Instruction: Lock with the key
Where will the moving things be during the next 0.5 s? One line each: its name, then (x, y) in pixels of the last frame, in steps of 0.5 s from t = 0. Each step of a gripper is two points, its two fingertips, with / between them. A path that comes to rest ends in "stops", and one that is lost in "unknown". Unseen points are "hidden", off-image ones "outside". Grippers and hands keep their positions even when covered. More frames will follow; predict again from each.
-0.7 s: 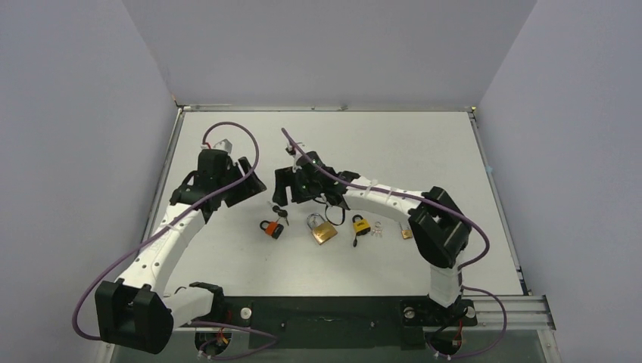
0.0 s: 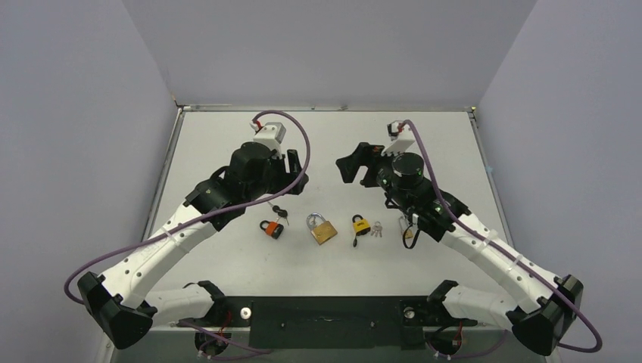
robot's right gripper: (338, 161)/(365, 160) (356, 162)/(384, 165)

